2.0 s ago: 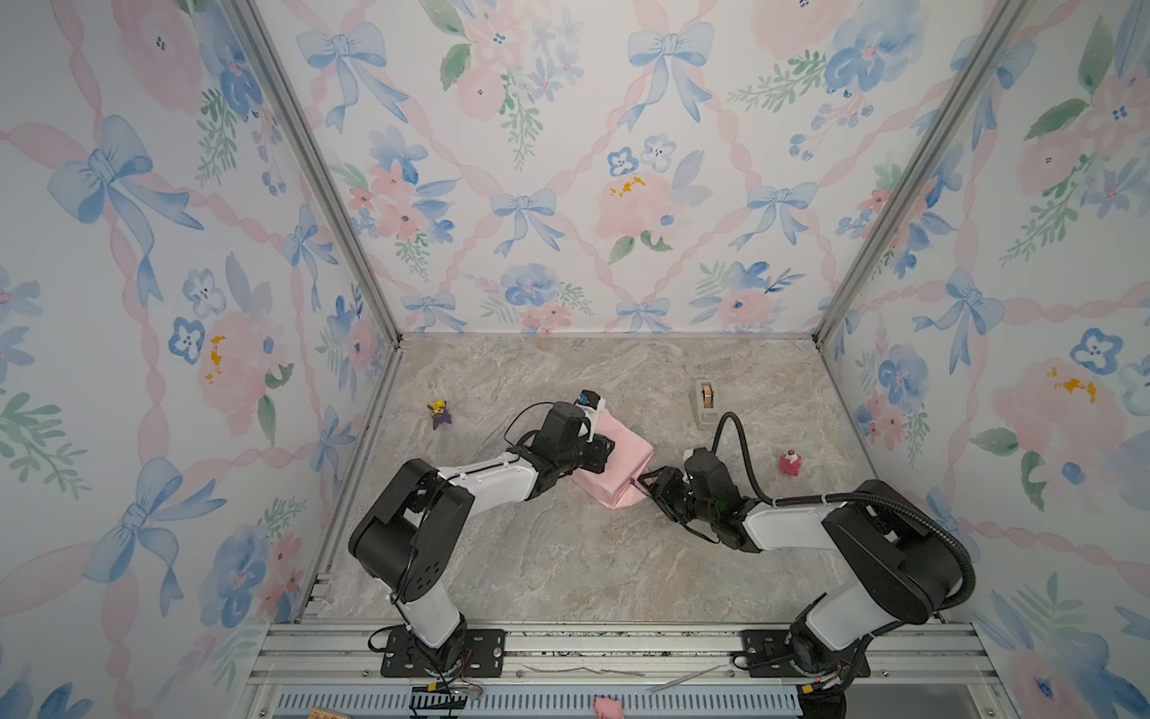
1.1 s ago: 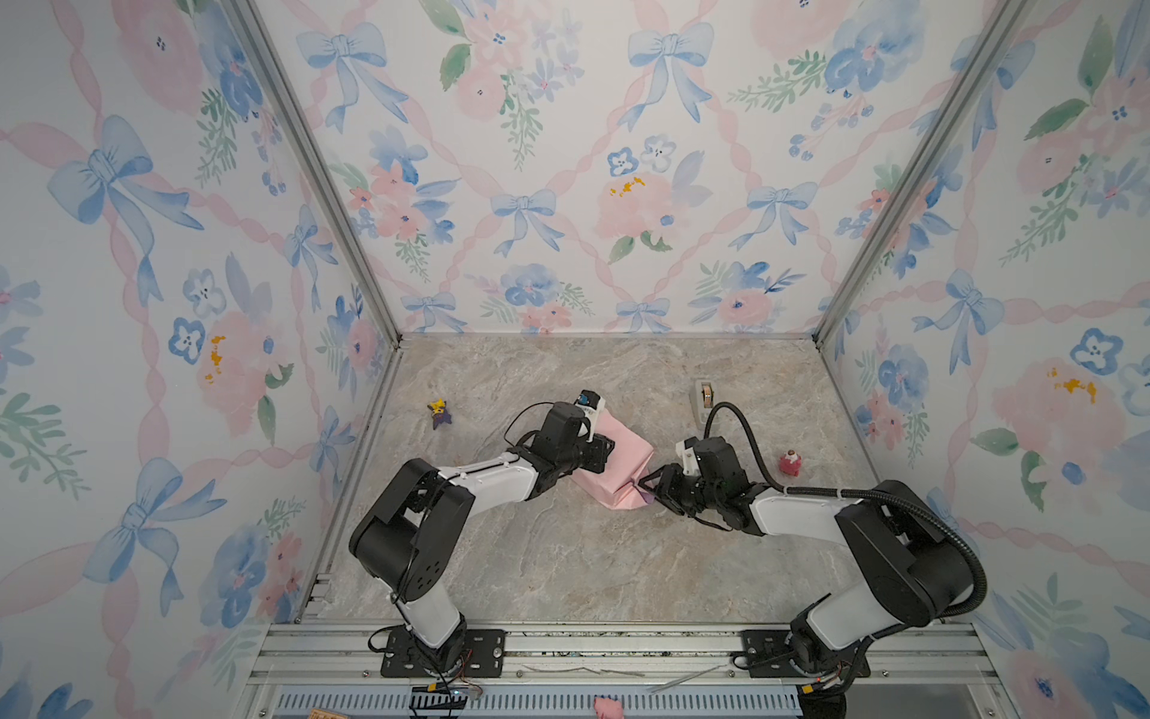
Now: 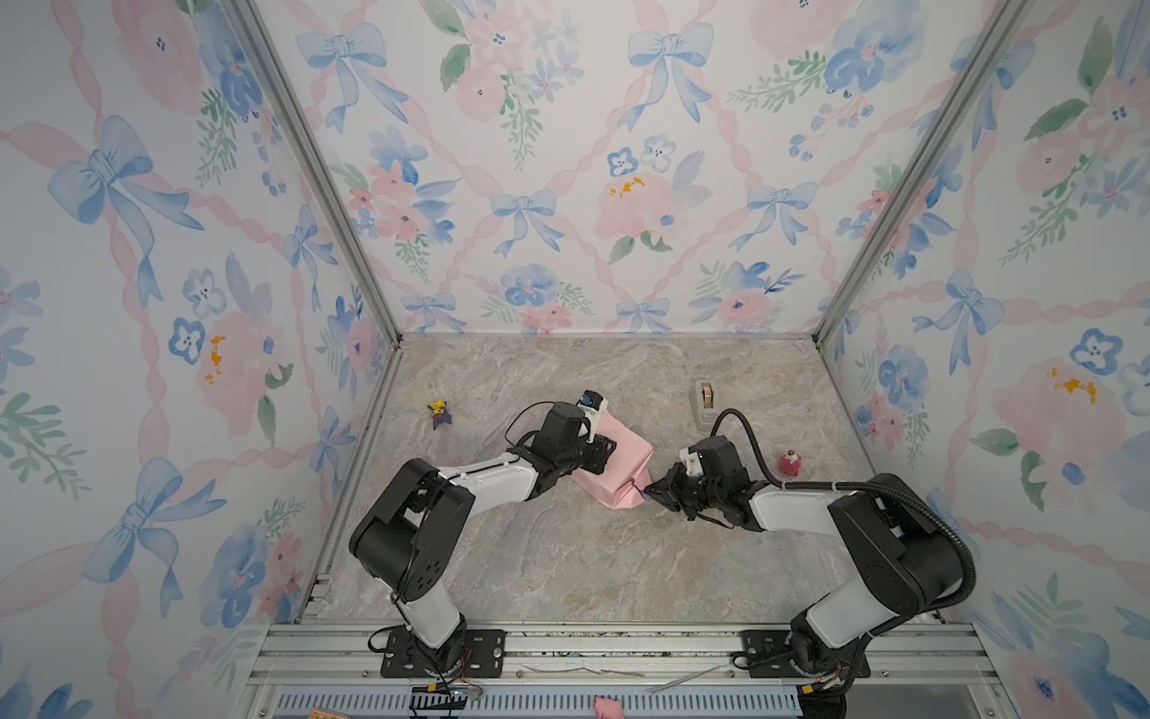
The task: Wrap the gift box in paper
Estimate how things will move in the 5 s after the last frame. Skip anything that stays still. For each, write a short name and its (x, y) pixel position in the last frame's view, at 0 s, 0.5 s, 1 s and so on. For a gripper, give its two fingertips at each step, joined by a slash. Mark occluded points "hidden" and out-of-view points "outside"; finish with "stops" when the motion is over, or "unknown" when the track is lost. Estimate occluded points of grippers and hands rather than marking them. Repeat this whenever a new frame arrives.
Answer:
robot's left gripper: (605, 441)/(615, 445) (605, 441)/(615, 445) (607, 439)/(623, 451) (623, 449)/(638, 485) (613, 462)/(630, 501) (607, 462)/(626, 496) (607, 462)/(628, 486) (608, 461)/(626, 478) stops
robot's right gripper: (646, 490)/(646, 490) (639, 473)/(640, 473) (634, 471)/(634, 471) (634, 470)/(634, 470) (632, 472)/(632, 472) (632, 470)/(632, 470) (631, 470)/(631, 470) (630, 469)/(630, 469) (655, 445)/(664, 457) (636, 434)/(654, 444) (639, 444)/(653, 451)

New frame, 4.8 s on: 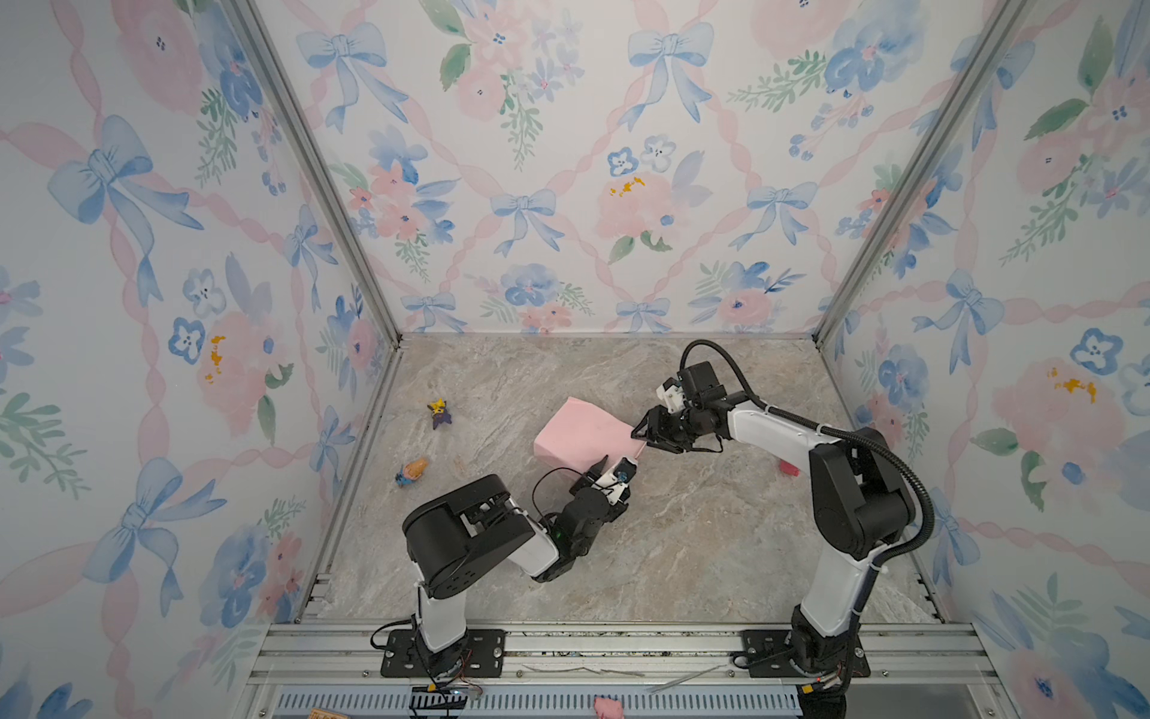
robot's left gripper: (609, 463)/(626, 477) (609, 462)/(626, 476) (610, 463)/(626, 476) (612, 464)/(631, 482) (581, 457)/(610, 472) (554, 482)/(581, 477) (545, 471)/(571, 464) (552, 448)/(582, 451) (577, 445)/(605, 478) (591, 446)/(612, 485) (596, 447)/(616, 482)
robot's right gripper: (634, 435)/(648, 442) (658, 459)/(672, 467) (636, 471)/(641, 474) (629, 460)/(631, 463) (624, 459)/(627, 462) (621, 461)/(624, 463) stops

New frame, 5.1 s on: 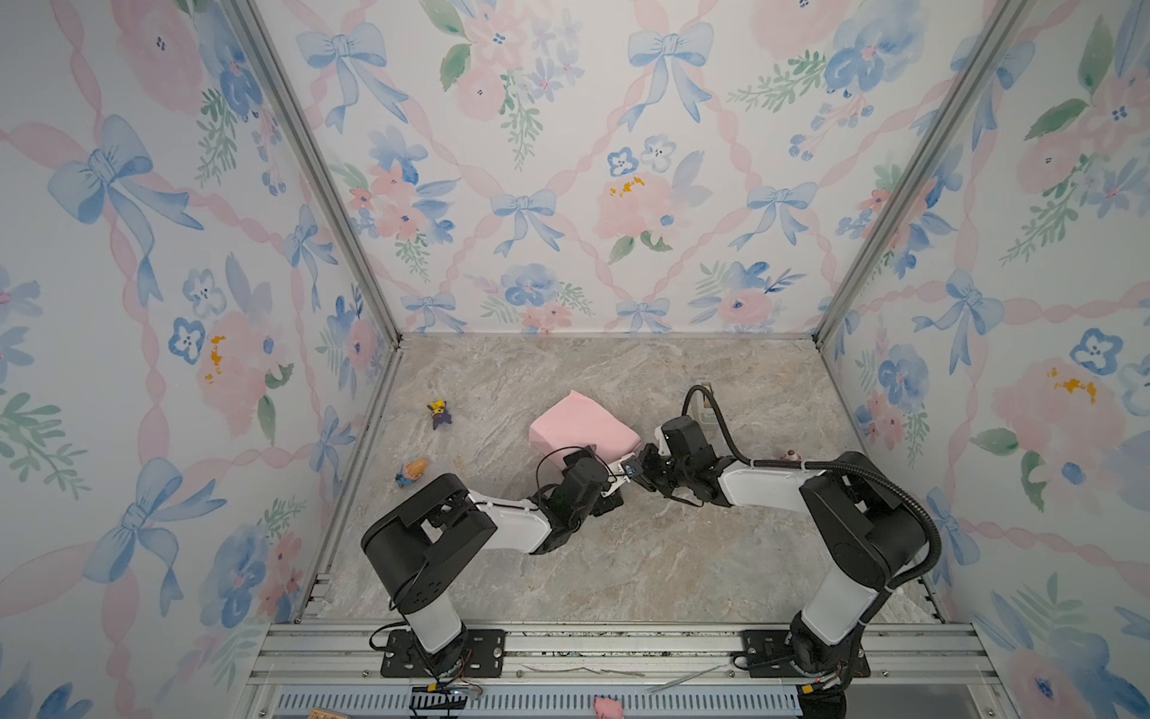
robot's right gripper: (623, 469)/(625, 471) (626, 466)/(629, 468) (650, 436)/(660, 444) (642, 417)/(655, 424) (714, 397)/(725, 403) (714, 399)/(723, 405) (709, 405)/(715, 409) (708, 406)/(713, 410) (703, 405)/(707, 408) stops

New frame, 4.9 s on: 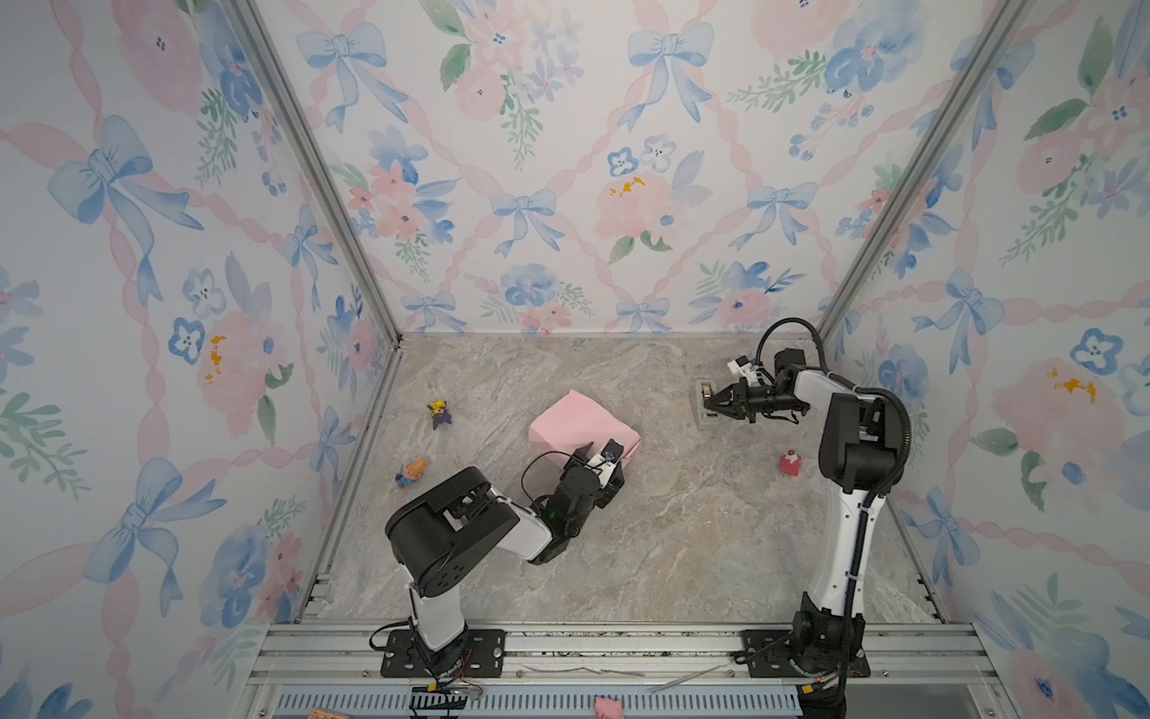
robot's right gripper: (704, 403)/(705, 405) (705, 406)/(705, 406) (712, 409)/(712, 409) (714, 433)/(714, 433) (712, 441)/(712, 441) (720, 443)/(720, 443) (725, 447)/(725, 447) (738, 456)/(738, 456) (709, 431)/(720, 438) stops

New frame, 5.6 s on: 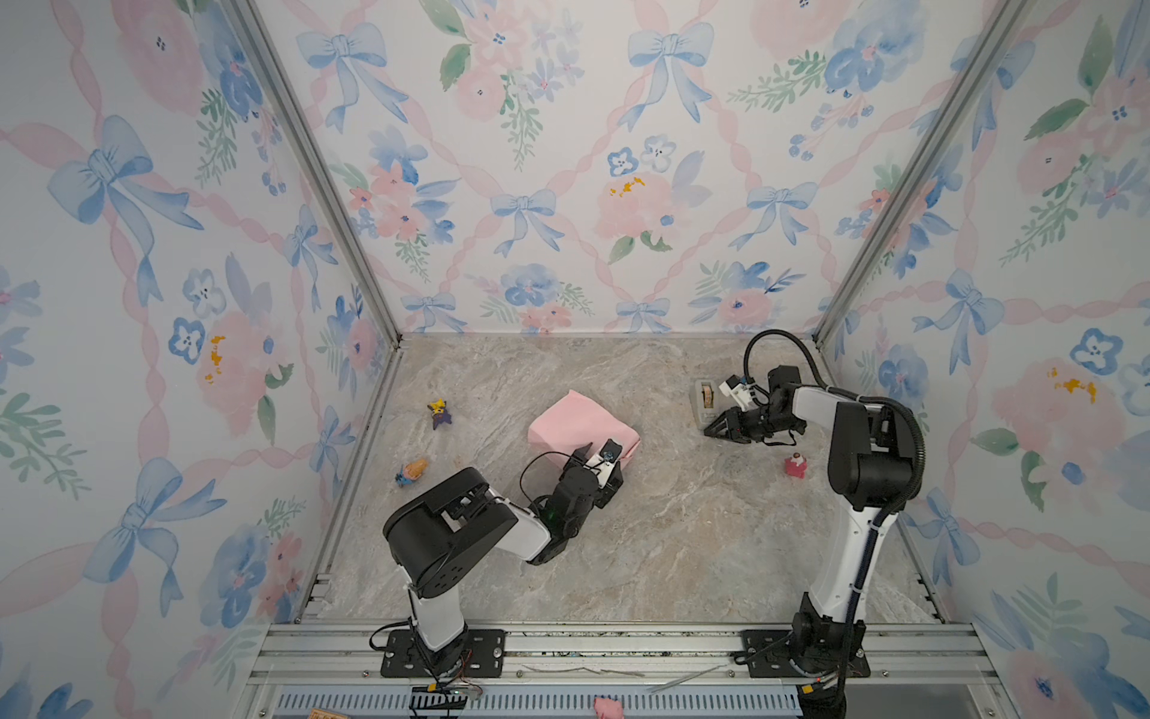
robot's right gripper: (705, 433)/(711, 435) (710, 433)/(714, 434) (712, 432)/(712, 432) (714, 430)/(714, 430) (717, 436)/(717, 437) (730, 441)/(730, 441) (721, 411)/(721, 411) (662, 447)/(662, 446) (625, 466)/(625, 466) (617, 455)/(617, 455) (616, 461)/(616, 461)

